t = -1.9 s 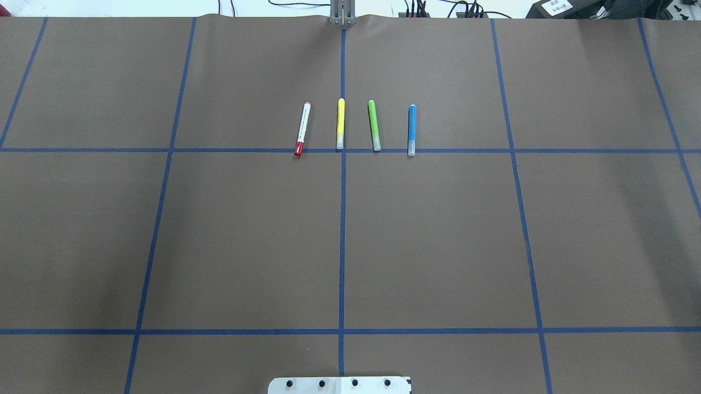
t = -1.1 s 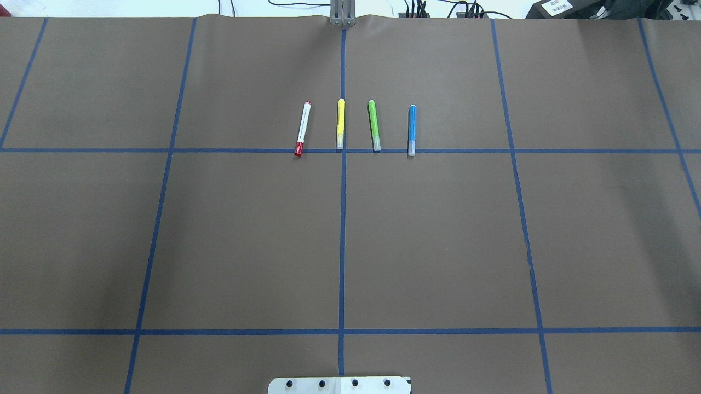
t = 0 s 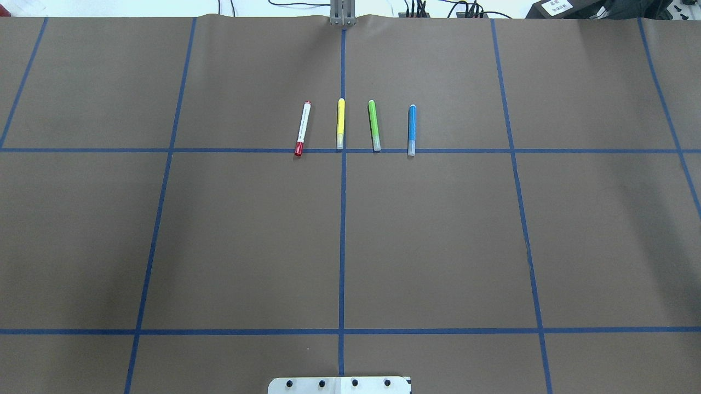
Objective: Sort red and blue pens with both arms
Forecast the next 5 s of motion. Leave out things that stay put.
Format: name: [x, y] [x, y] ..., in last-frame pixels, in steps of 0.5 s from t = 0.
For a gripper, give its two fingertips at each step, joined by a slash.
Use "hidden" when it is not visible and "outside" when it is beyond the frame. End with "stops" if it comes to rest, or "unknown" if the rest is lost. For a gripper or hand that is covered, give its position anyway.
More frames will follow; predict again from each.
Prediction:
robot's left gripper: outside outside outside outside outside outside outside outside outside outside [35, 93]/[78, 91]

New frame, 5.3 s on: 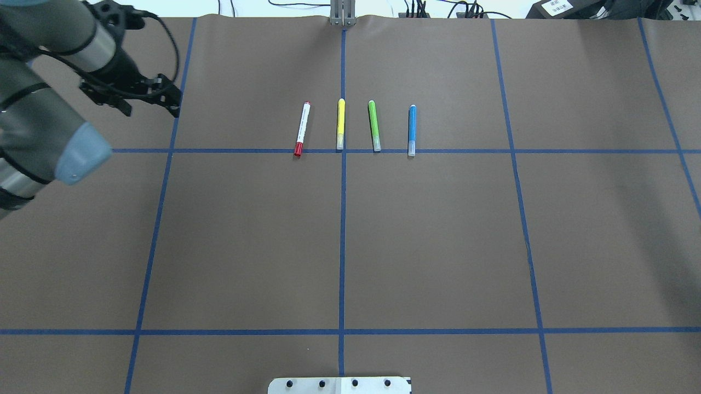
robot's left gripper: [123, 110]/[167, 111] [205, 102]/[246, 104] [247, 96]/[285, 99] [271, 120]/[307, 125] [280, 130]/[310, 135] [287, 130]/[313, 134] [288, 132]/[312, 136] [290, 138]/[311, 141] stops

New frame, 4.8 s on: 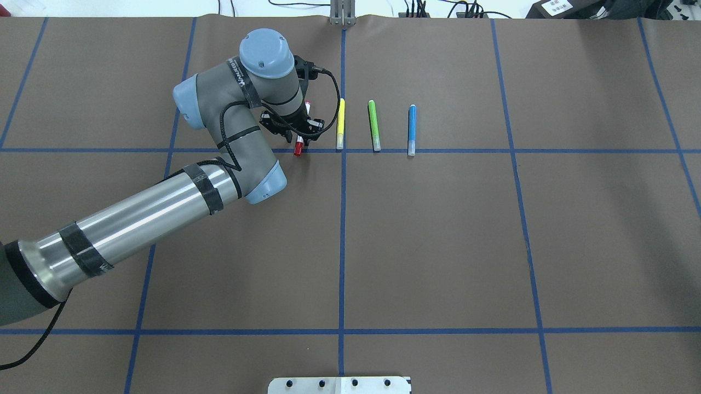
white pen with red cap: [302, 129] [303, 129] [294, 110] [283, 89] [252, 68] [212, 61] [196, 55] [190, 49] [187, 45] stops
robot's left gripper: [291, 139]/[307, 142] [297, 140]/[303, 141] [298, 132]/[304, 133] [279, 104]/[285, 104] [248, 81]/[255, 81] [208, 76]/[215, 74] [190, 71]/[197, 69] [184, 64]/[190, 62] [183, 62]/[189, 60] stops
robot's right gripper: outside outside outside outside [590, 68]/[635, 76] [509, 81]/[554, 90] [432, 107]/[473, 115] [388, 122]/[426, 129] [392, 130]/[428, 135] [403, 134]/[433, 137] [401, 137]/[429, 140]

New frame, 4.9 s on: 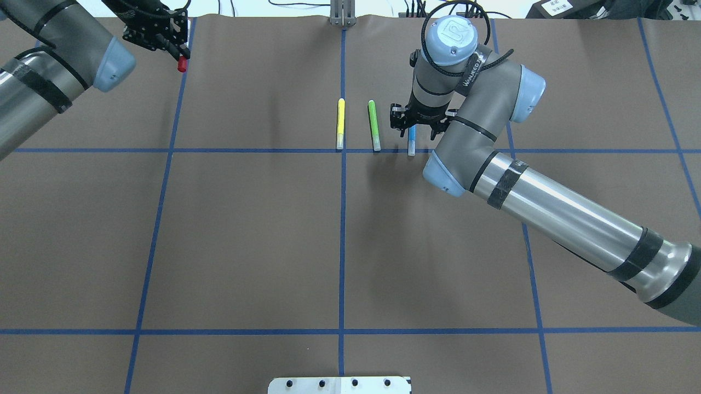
white pen with red cap: [185, 43] [183, 40] [182, 39] [182, 39] [182, 39] [182, 39] [179, 36] [152, 42] [91, 59] hidden hidden
blue pen: [412, 130] [412, 130] [412, 130] [412, 130] [412, 130] [413, 130] [411, 122] [449, 97] [514, 90] [620, 78] [675, 72]
robot's left gripper: [182, 59]/[188, 57] [179, 56]/[186, 54] [179, 56]/[185, 54] [179, 55]/[186, 53] [179, 55]/[186, 53] [179, 54]/[185, 53] [176, 50]/[183, 48] [156, 55]/[163, 53] [74, 75]/[80, 74] outside outside
robot's right gripper: [403, 136]/[431, 139] [399, 146]/[425, 148] [400, 148]/[421, 149] [403, 148]/[416, 149] [404, 149]/[417, 150] [407, 149]/[414, 149] [404, 139]/[411, 140] [438, 116]/[445, 117] [510, 109]/[518, 111] [619, 94]/[629, 94] outside

